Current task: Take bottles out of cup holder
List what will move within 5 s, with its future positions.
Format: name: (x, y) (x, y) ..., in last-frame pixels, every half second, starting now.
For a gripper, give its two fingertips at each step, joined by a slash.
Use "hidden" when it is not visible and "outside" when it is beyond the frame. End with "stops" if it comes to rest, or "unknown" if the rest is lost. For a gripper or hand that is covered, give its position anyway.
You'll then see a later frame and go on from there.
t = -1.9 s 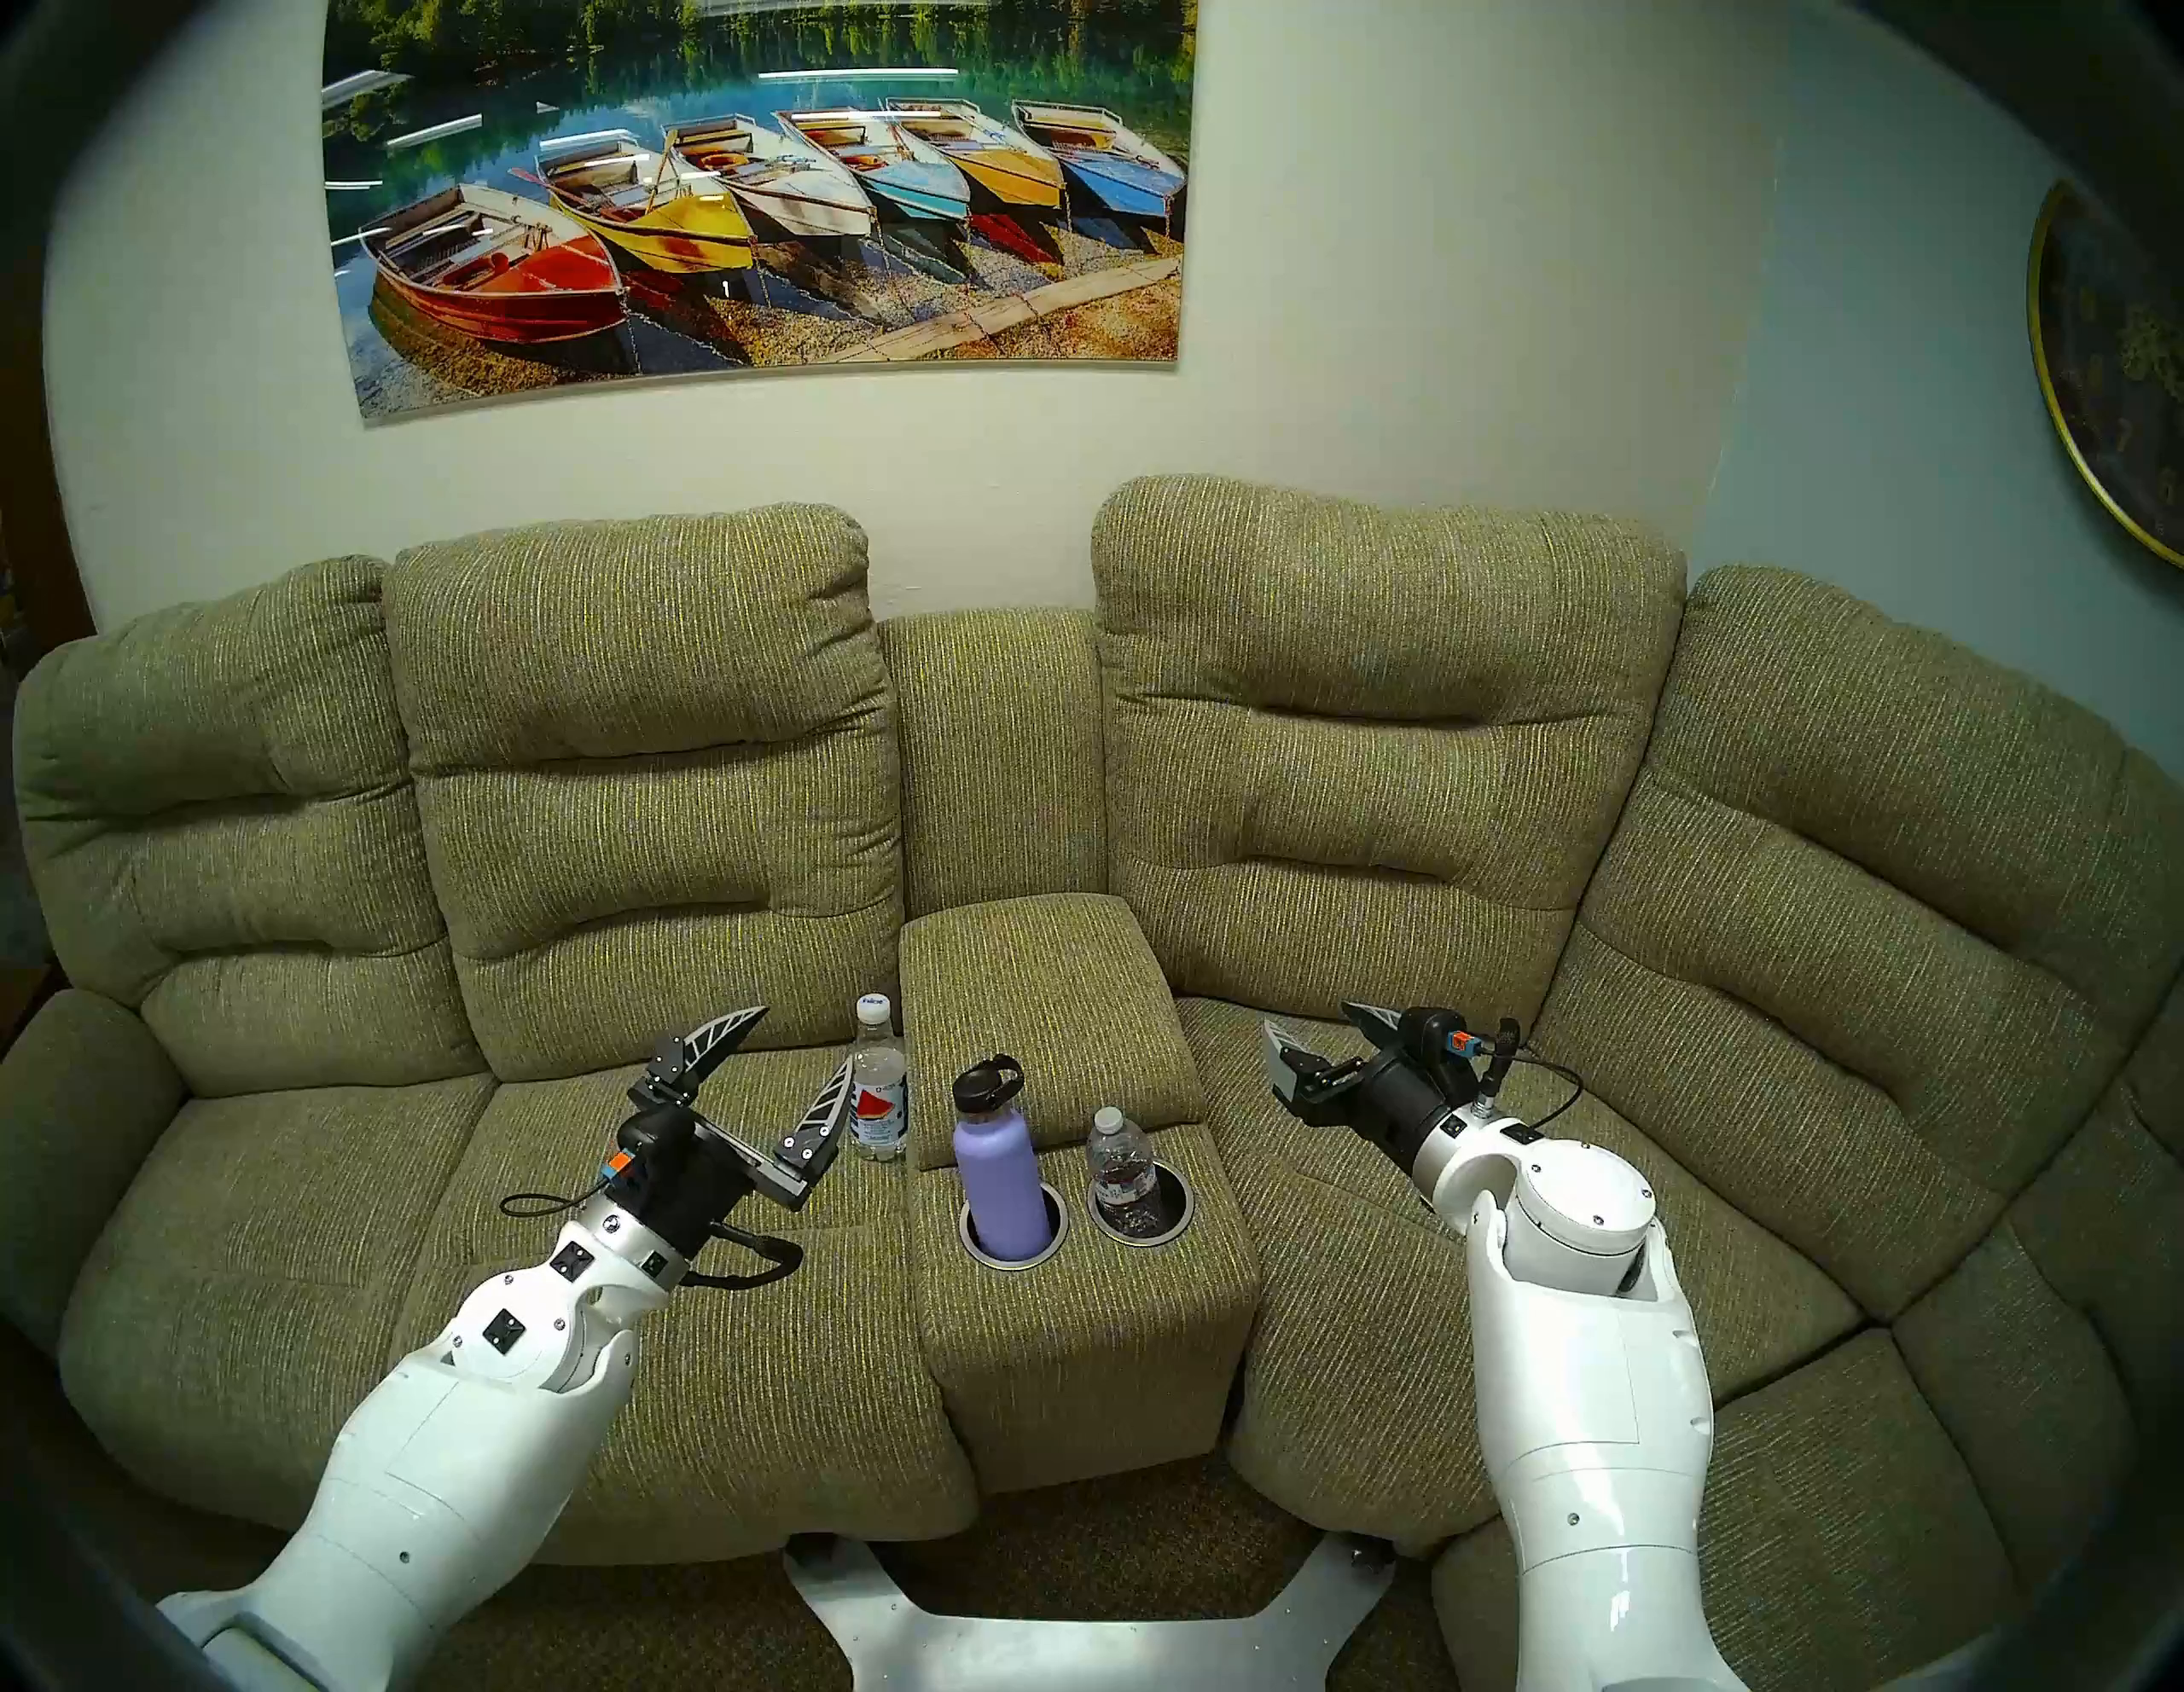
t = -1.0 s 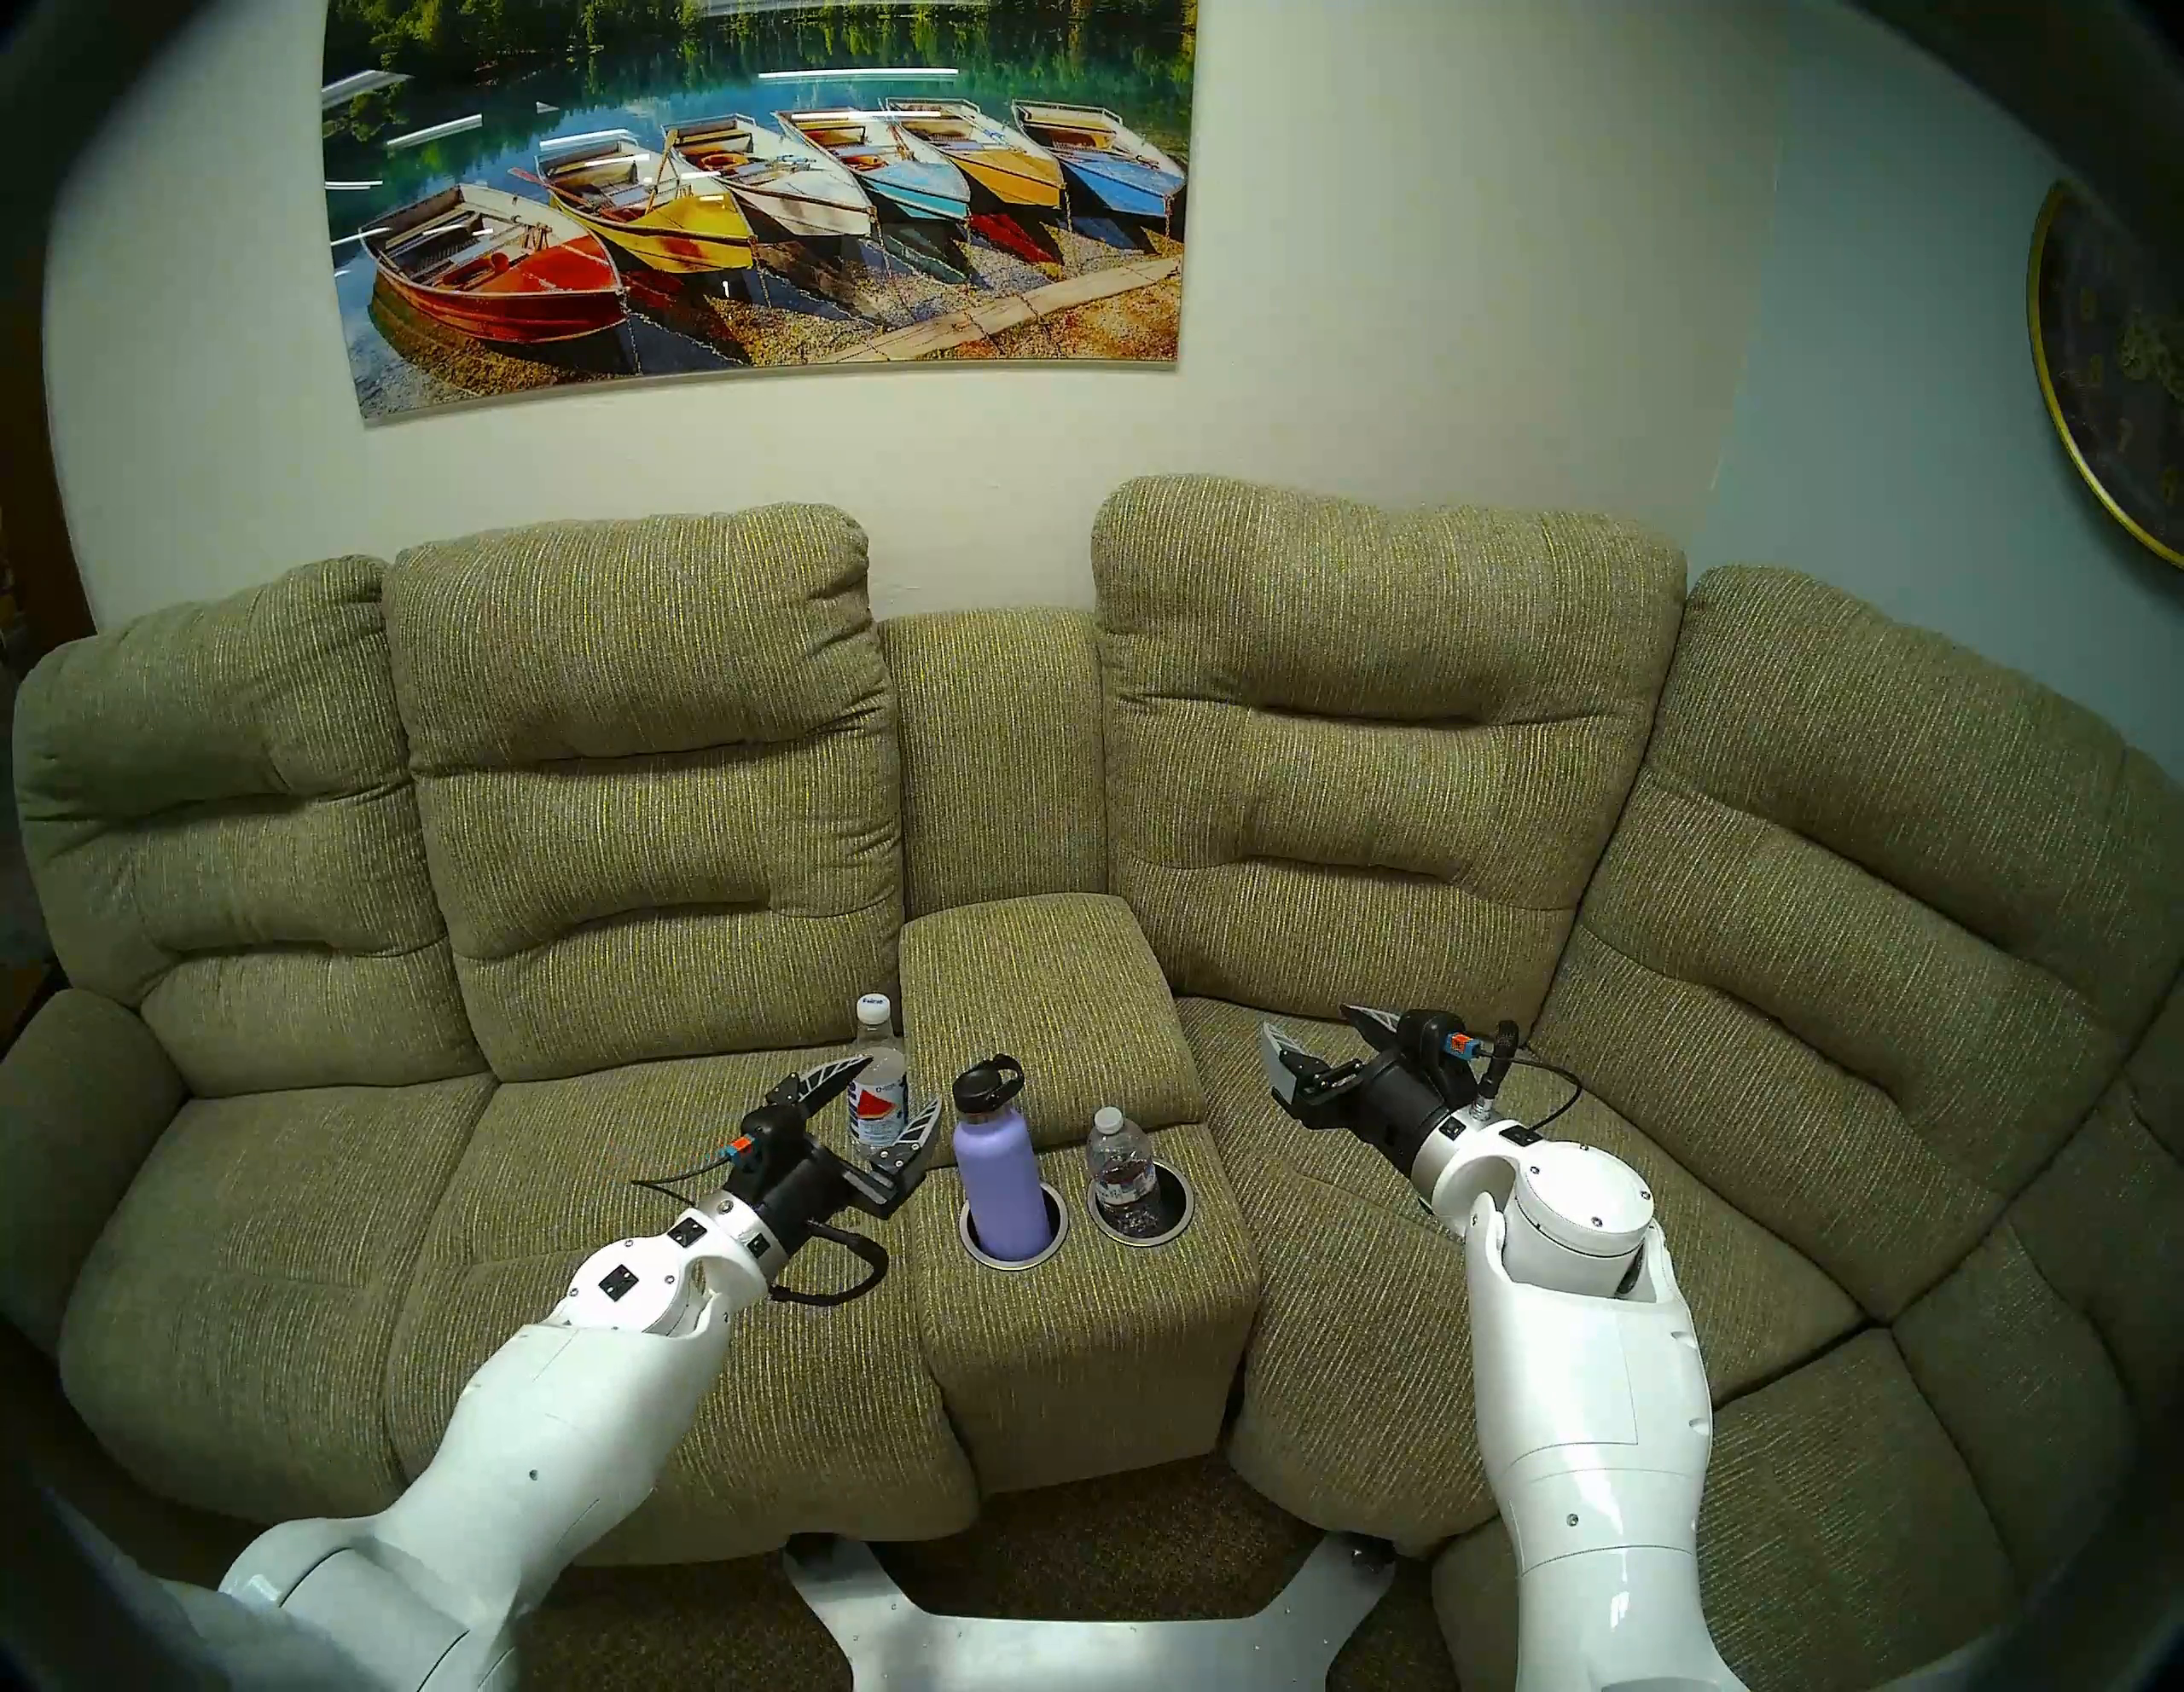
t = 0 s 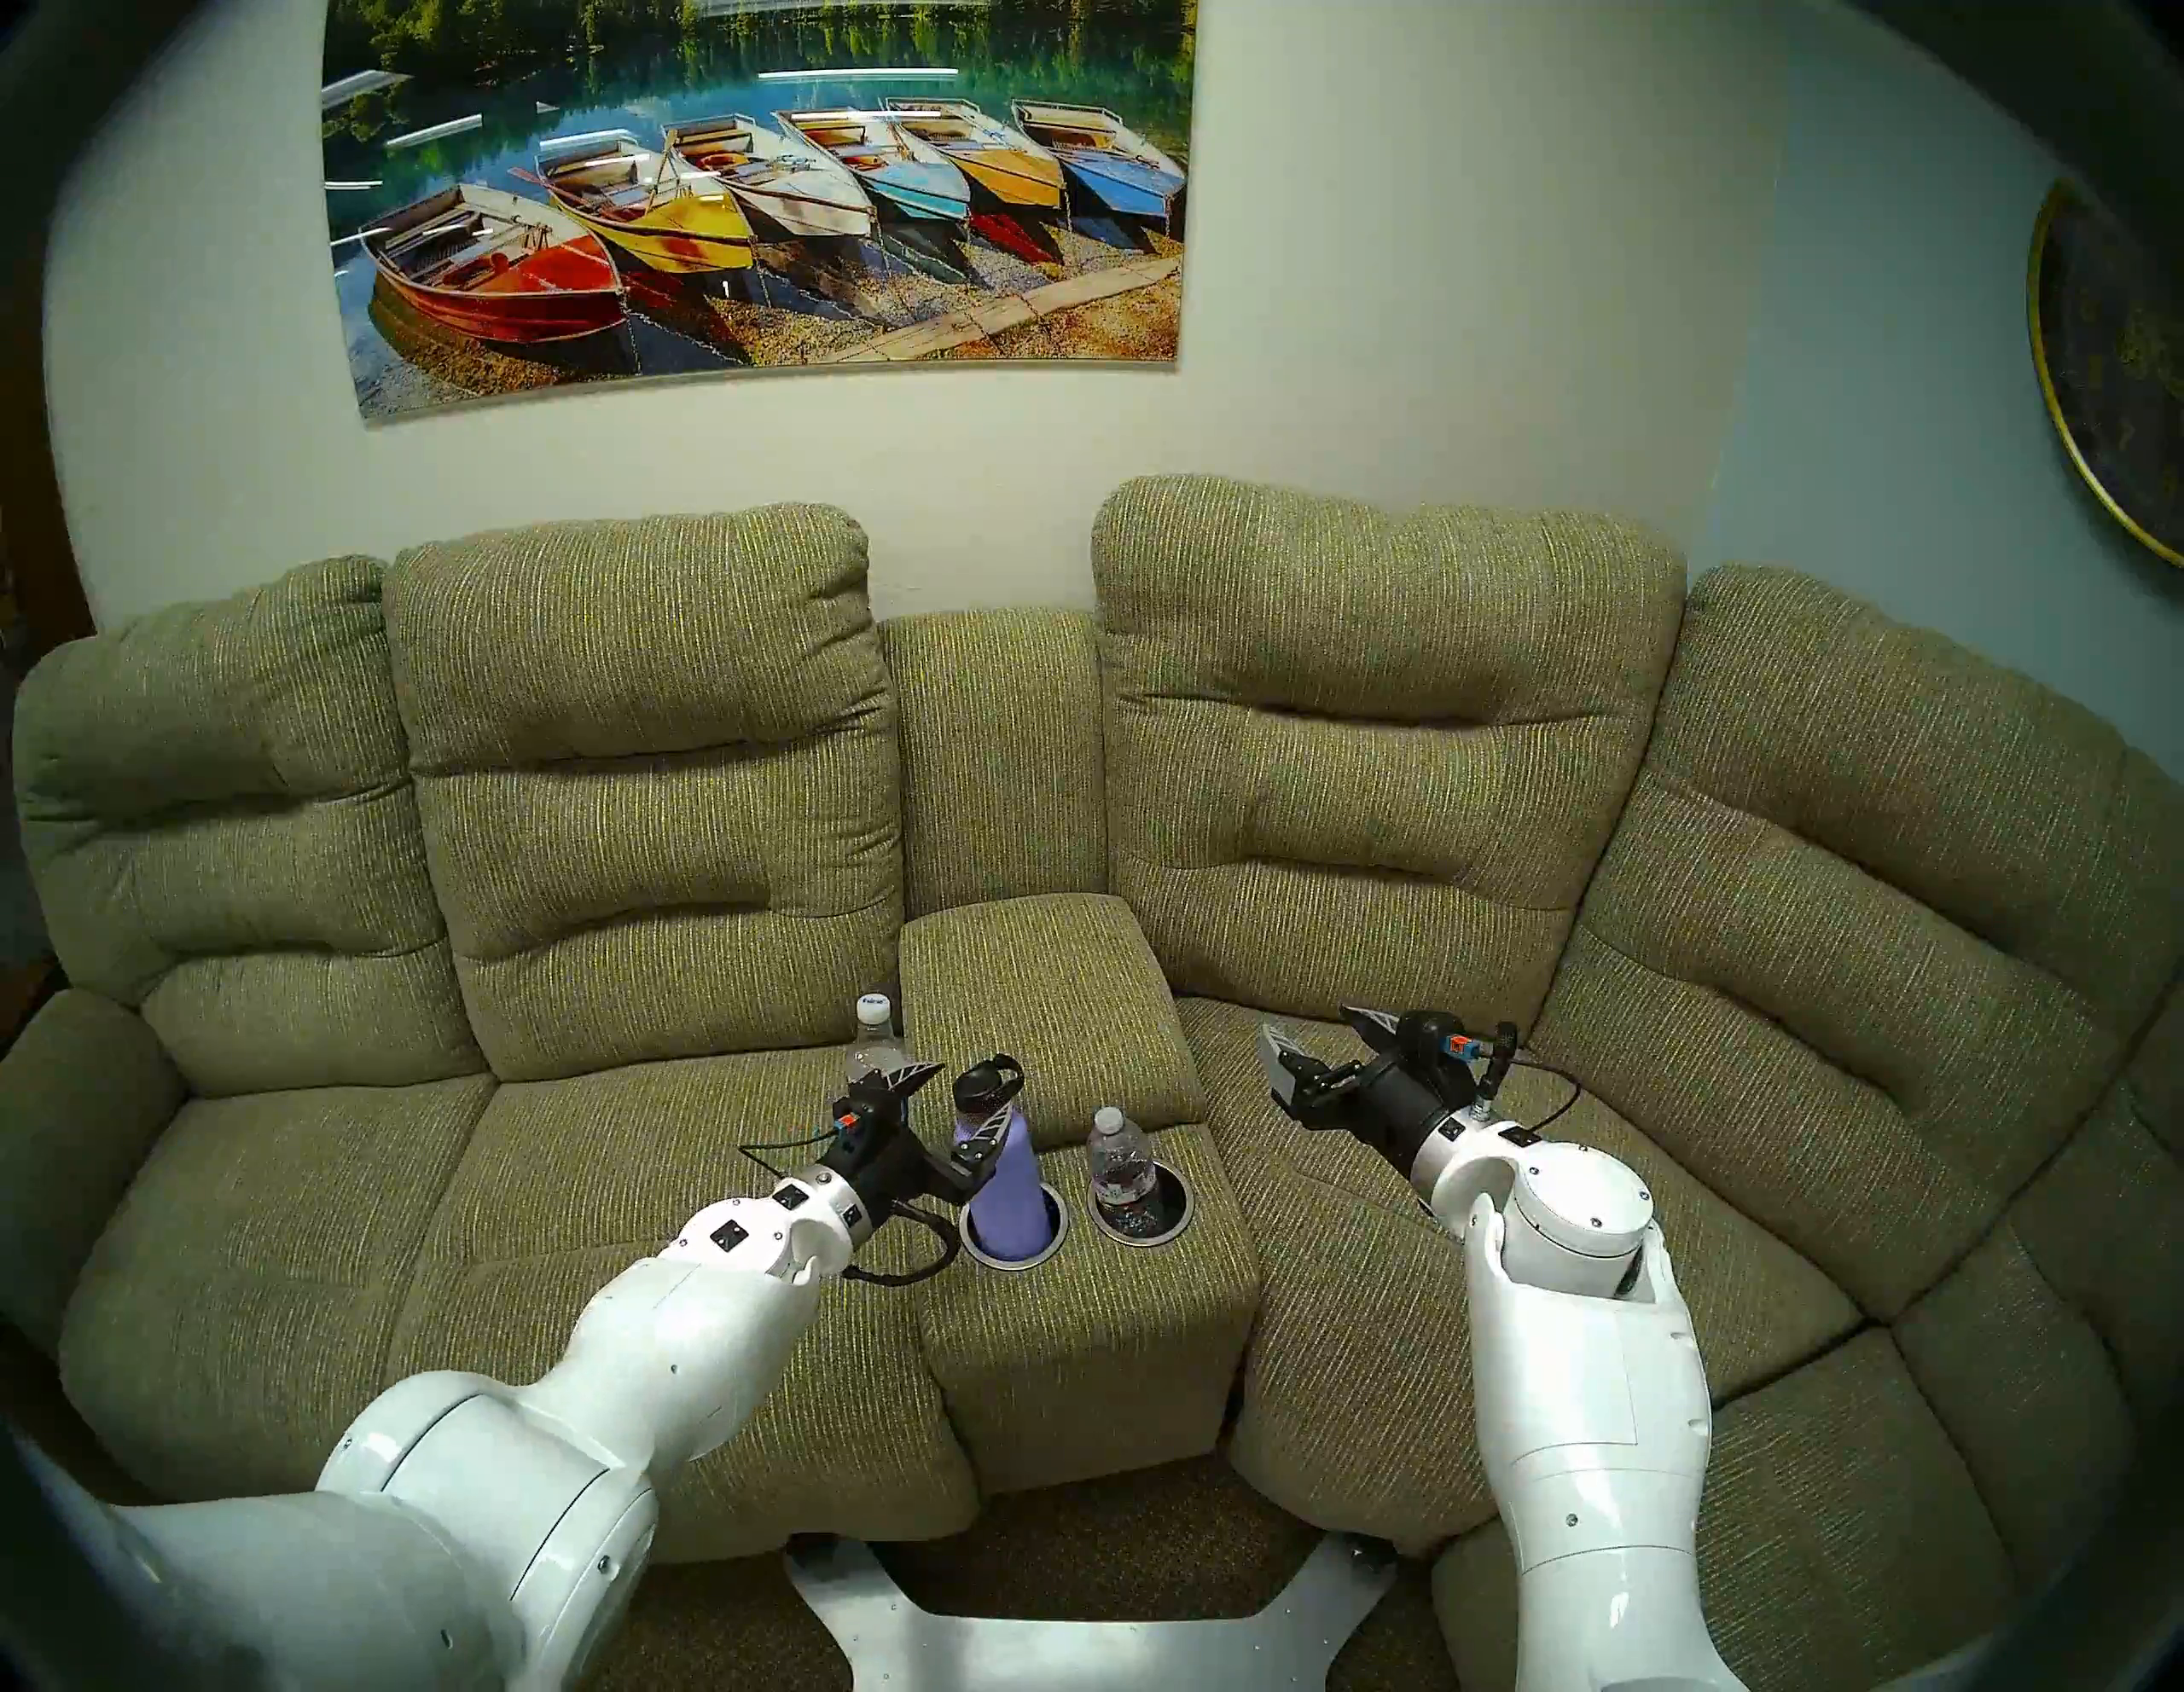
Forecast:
purple bottle with black lid: (1000, 1170) (1000, 1170) (1000, 1170) (1000, 1170) (1000, 1170) (1000, 1170) (1002, 1170) (1002, 1153) (988, 1090) (944, 1024) (895, 1058)
robot's left gripper: (942, 1064)/(1009, 1101) (960, 1072)/(1026, 1107) (954, 1063)/(1022, 1088) (957, 1062)/(1026, 1081) (964, 1084)/(1032, 1108) (957, 1089)/(1026, 1111) (987, 1088)/(1029, 1101) (993, 1087)/(1025, 1099) (996, 992)/(1026, 1006) (935, 912)/(965, 931) (877, 958)/(907, 976)

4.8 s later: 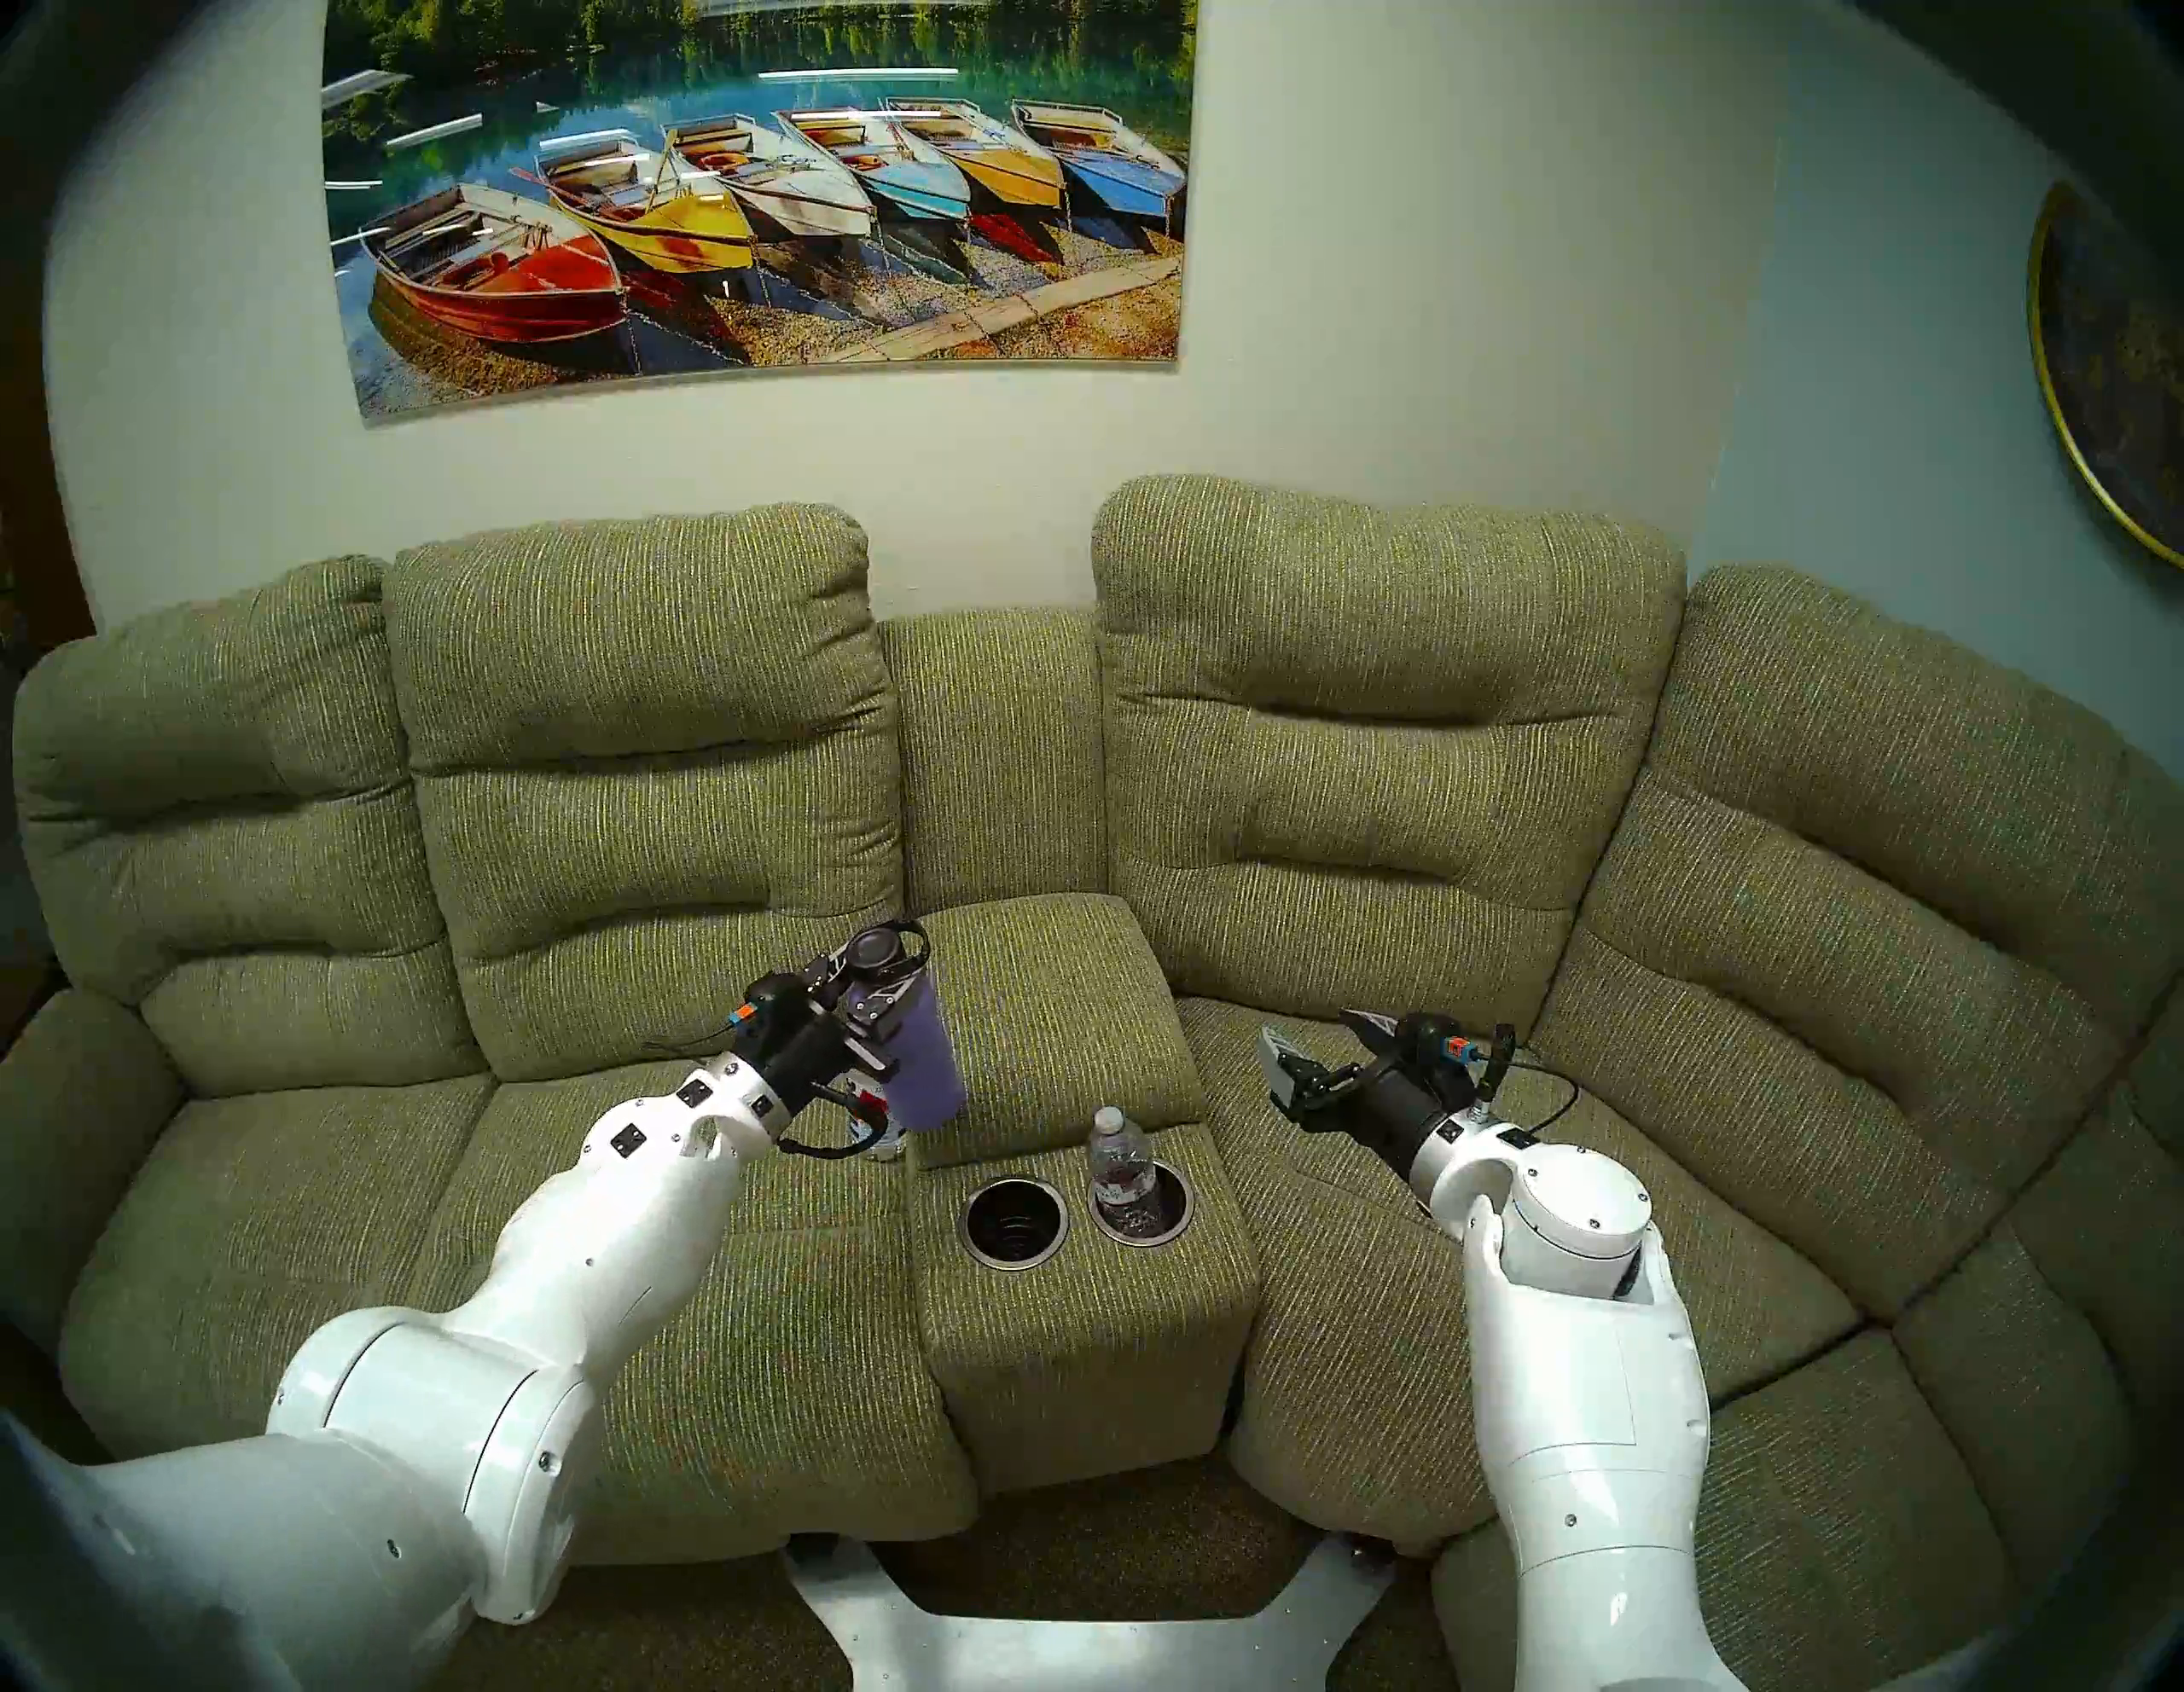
purple bottle with black lid: (908, 1030) (875, 1098) (843, 1167) (857, 1160) (859, 1163) (868, 1151) stops
robot's left gripper: (898, 934)/(928, 952) (847, 993)/(879, 1012) (850, 1077)/(881, 1096) (868, 1073)/(898, 1093) (877, 1085)/(906, 1107) (860, 1053)/(924, 1100) (862, 986)/(932, 1031) (859, 933)/(931, 978) (869, 958)/(934, 1001) (863, 971)/(925, 1013) (854, 975)/(917, 1016)
robot's right gripper: (1338, 1011)/(1262, 1029) (1338, 1011)/(1262, 1028) (1338, 1010)/(1262, 1028) (1338, 1011)/(1262, 1028) (1338, 1011)/(1262, 1028) (1338, 1011)/(1262, 1029) (1338, 1011)/(1262, 1029) (1333, 1012)/(1257, 1030) (1244, 1067)/(1173, 1094) (1209, 1121)/(1139, 1146) (1217, 1104)/(1147, 1124)

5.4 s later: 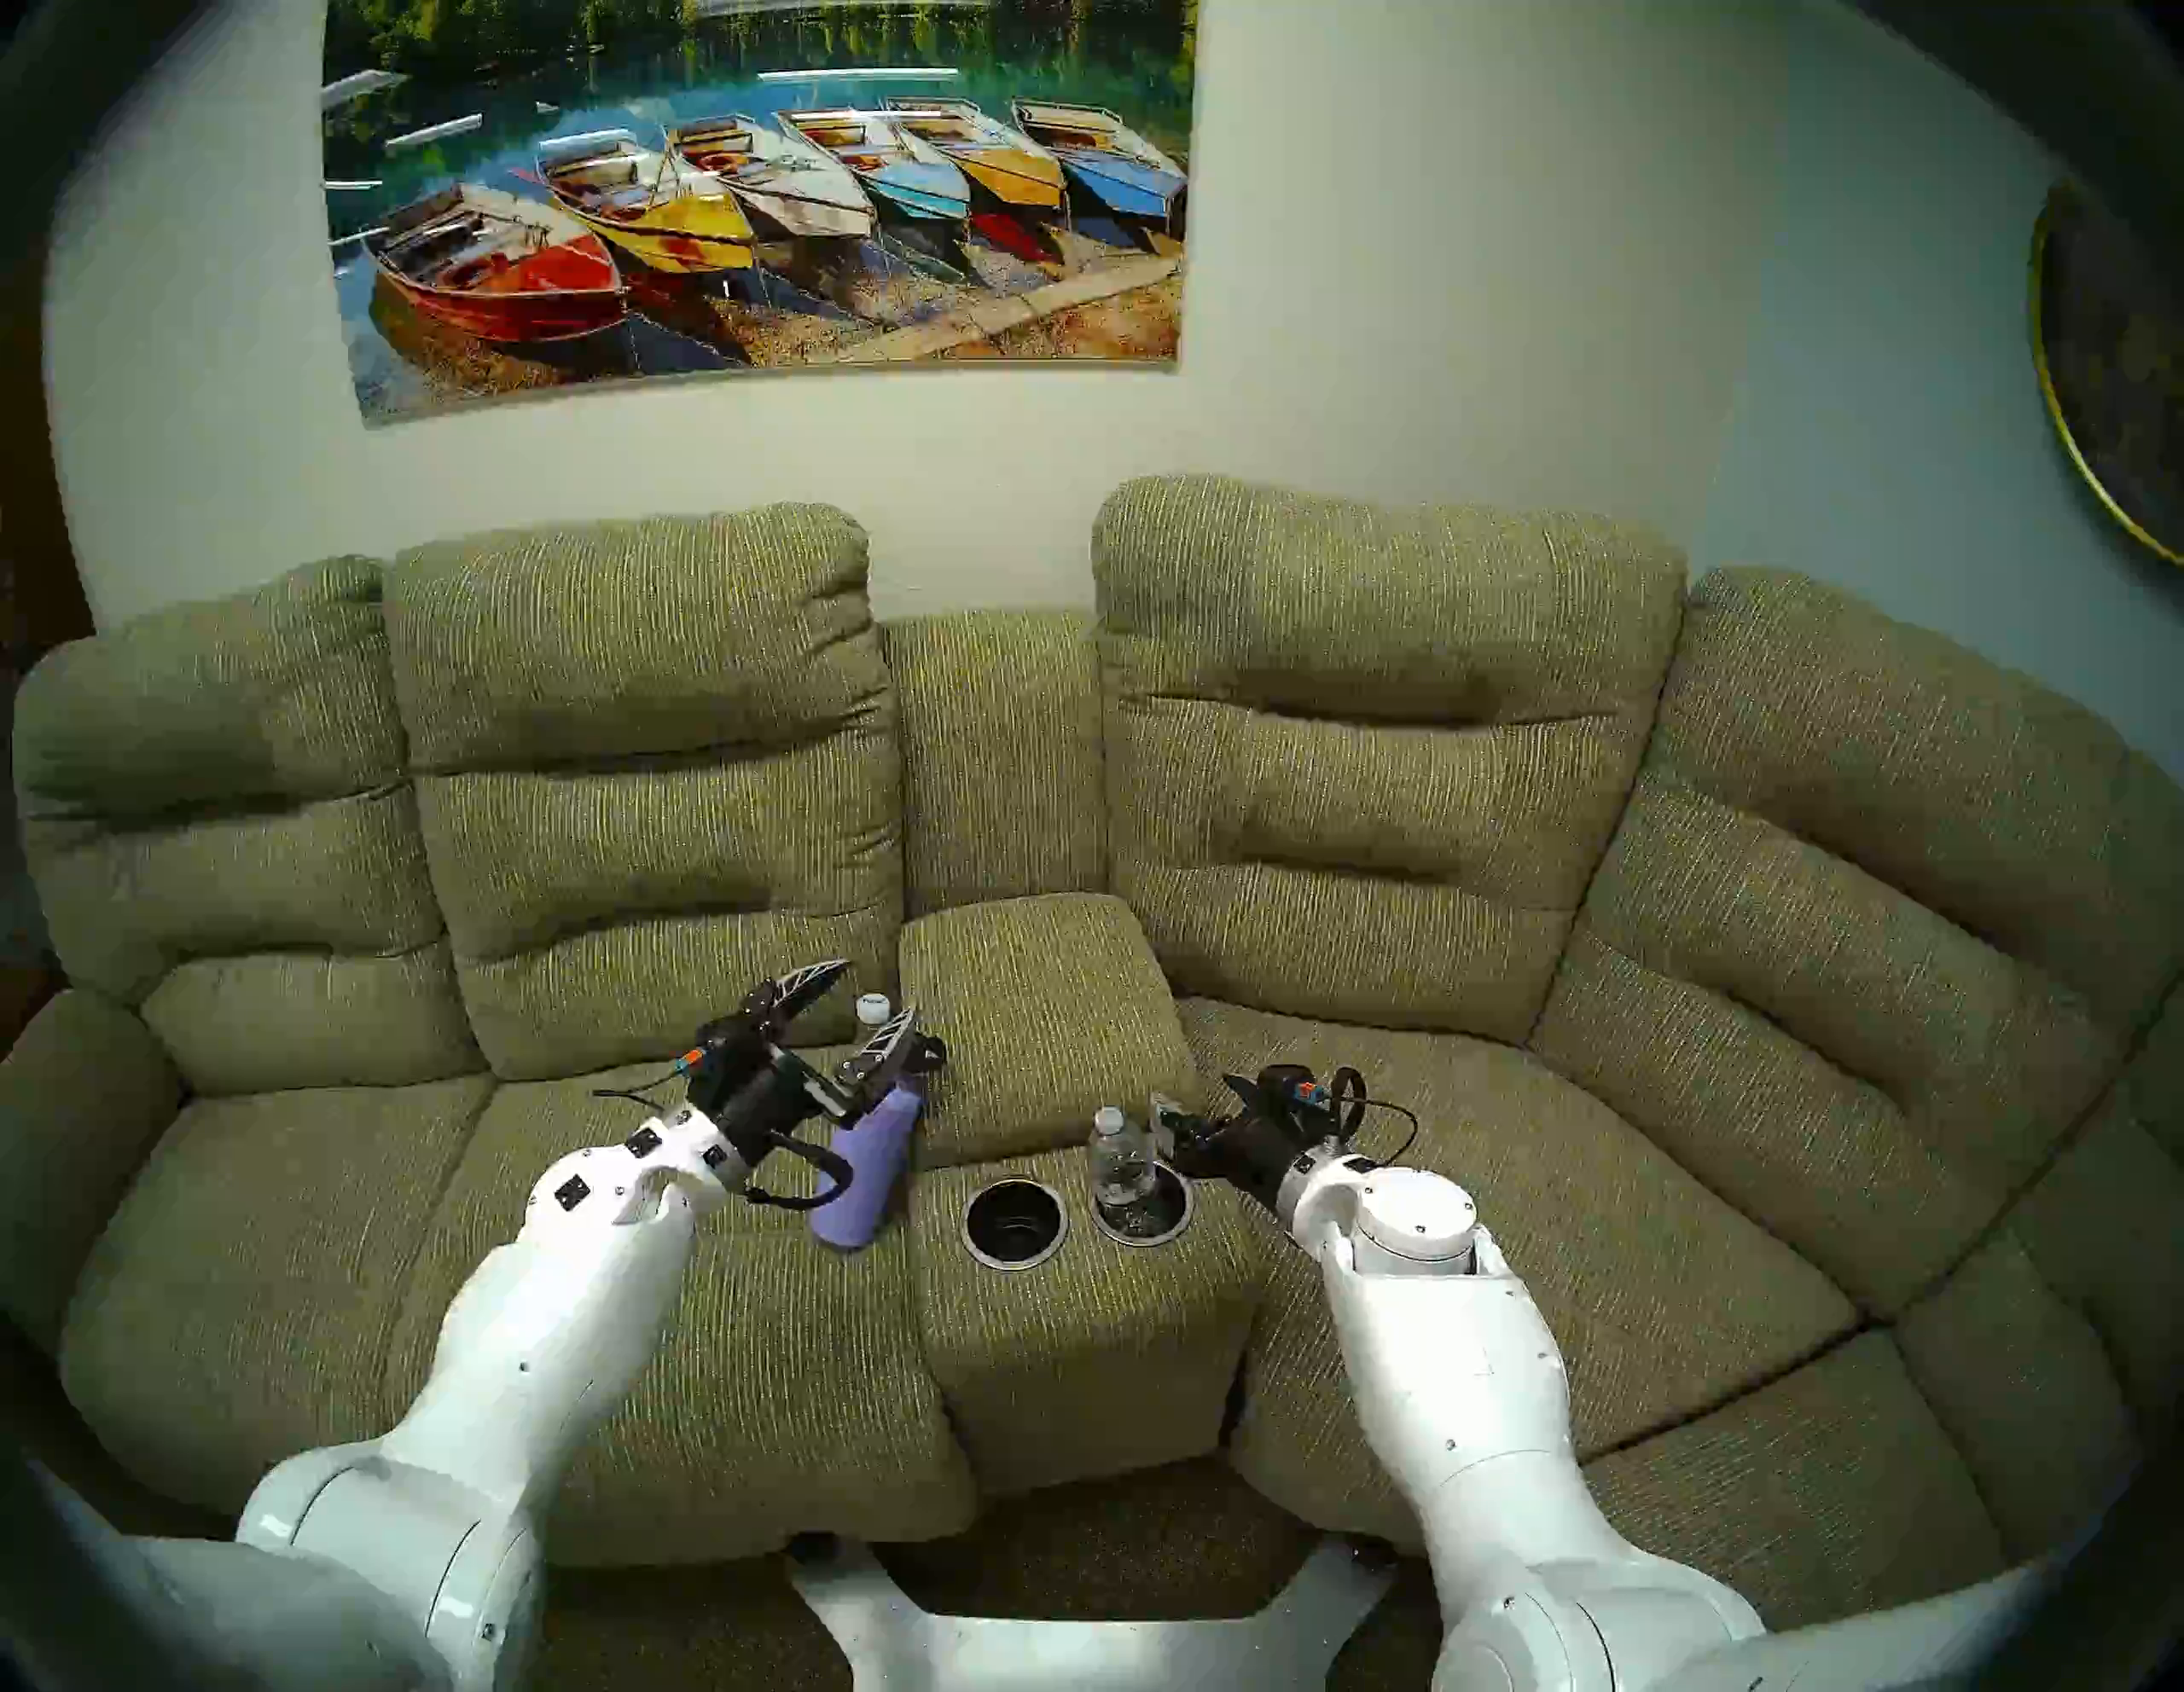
clear plastic water bottle: (1123, 1180) (1123, 1180) (1123, 1180) (1123, 1180) (1123, 1180) (1123, 1180) (1123, 1180) (1123, 1180) (1123, 1180) (1120, 1159) (1140, 1060)
robot's left gripper: (851, 964)/(915, 1004) (844, 962)/(909, 1001) (839, 965)/(904, 1004) (833, 963)/(897, 1001) (825, 961)/(889, 998) (816, 959)/(880, 995) (808, 955)/(871, 990) (799, 950)/(863, 985) (793, 949)/(857, 983) (801, 952)/(864, 985) (828, 952)/(889, 991)
robot's right gripper: (1223, 1076)/(1153, 1094) (1178, 1099)/(1111, 1124) (1168, 1091)/(1102, 1117) (1152, 1089)/(1087, 1119) (1141, 1088)/(1078, 1120) (1135, 1096)/(1072, 1129) (1133, 1099)/(1069, 1133) (1131, 1106)/(1067, 1137) (1105, 1116)/(1090, 1123) (1099, 1087)/(1085, 1094) (1123, 981)/(1111, 987)

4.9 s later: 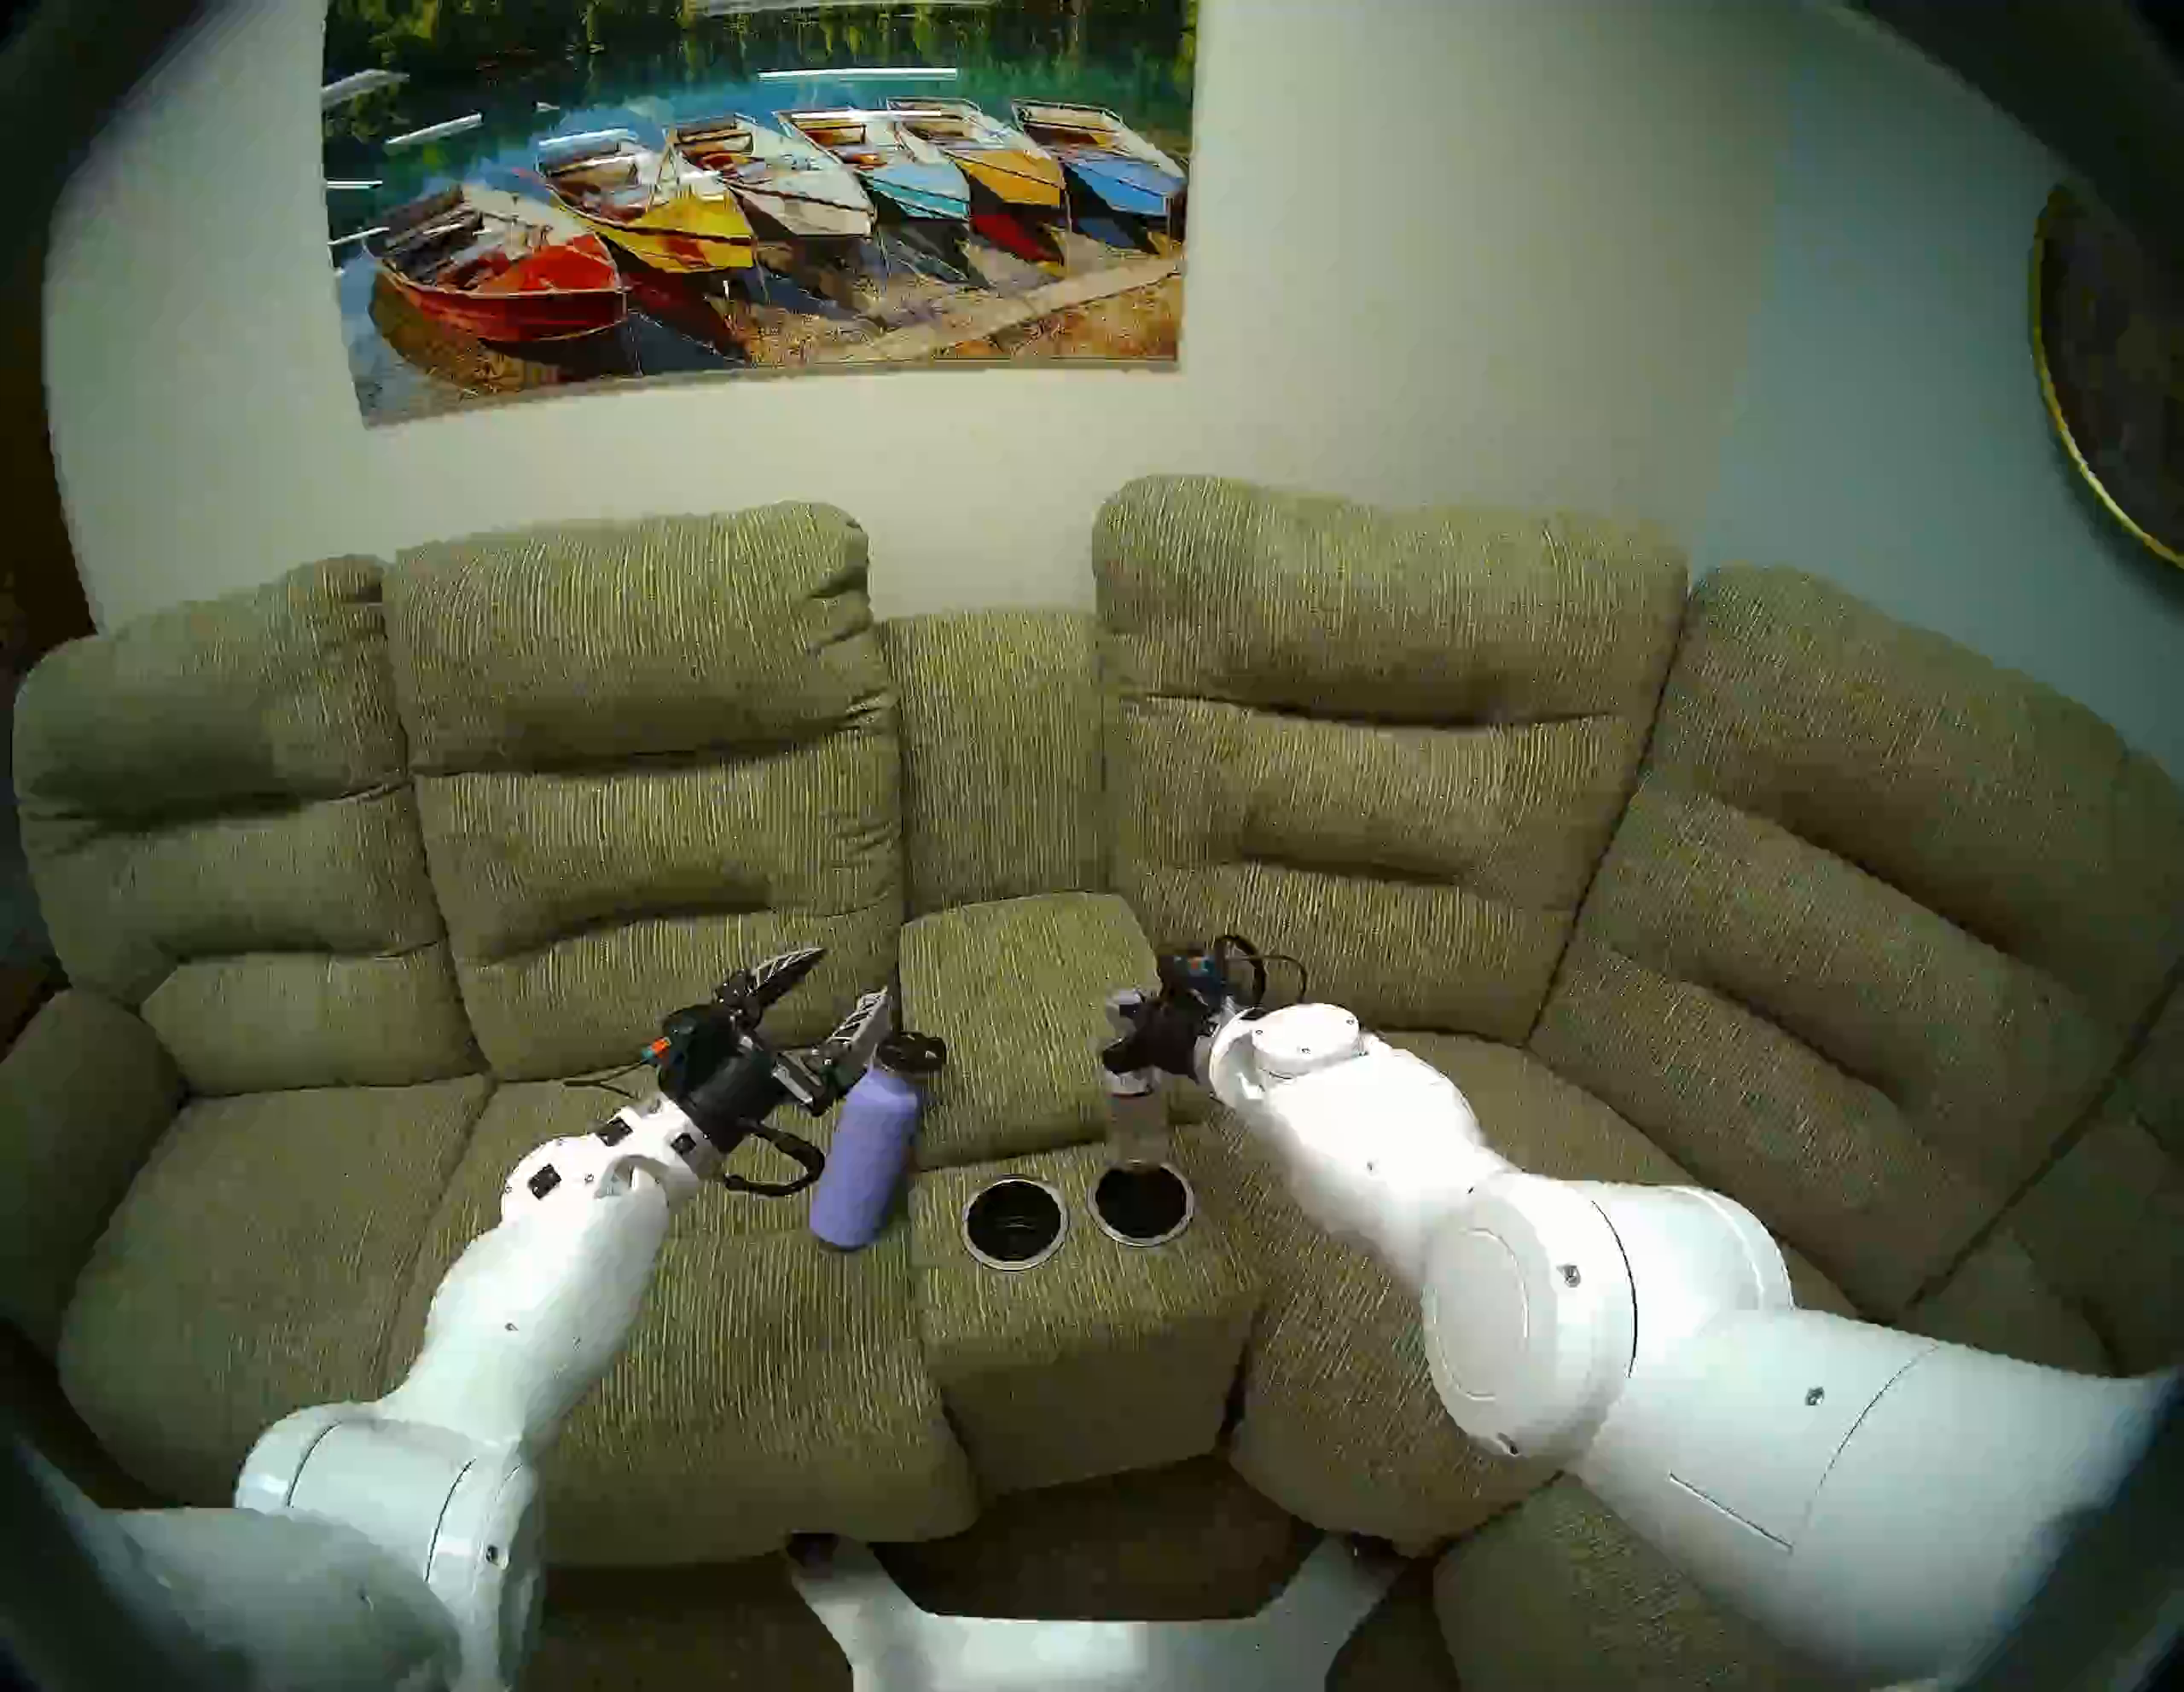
clear plastic water bottle: (1136, 1078) (1153, 986) (1133, 969) (1094, 969) (1067, 978) (1047, 994) (1028, 1010) (1014, 1020) (1003, 1027) (1003, 1034) (993, 1044)
robot's left gripper: (824, 951)/(885, 989) (856, 998)/(911, 1046) (889, 1027)/(941, 1079) (918, 1027)/(974, 1080) (933, 1010)/(991, 1063) (965, 1011)/(1021, 1070) (983, 1013)/(1039, 1073) (982, 994)/(1039, 1054) (978, 979)/(1036, 1042) (997, 992)/(1053, 1058) (1010, 1002)/(1065, 1067)
robot's right gripper: (1118, 999)/(1105, 1006) (1140, 903)/(1128, 909) (1124, 876)/(1112, 883) (1086, 878)/(1074, 887) (1052, 903)/(1041, 913) (1033, 916)/(1022, 928) (1023, 932)/(1013, 943) (1032, 934)/(1020, 946) (1022, 937)/(1010, 948) (1015, 944)/(1003, 954) (998, 956)/(987, 967)

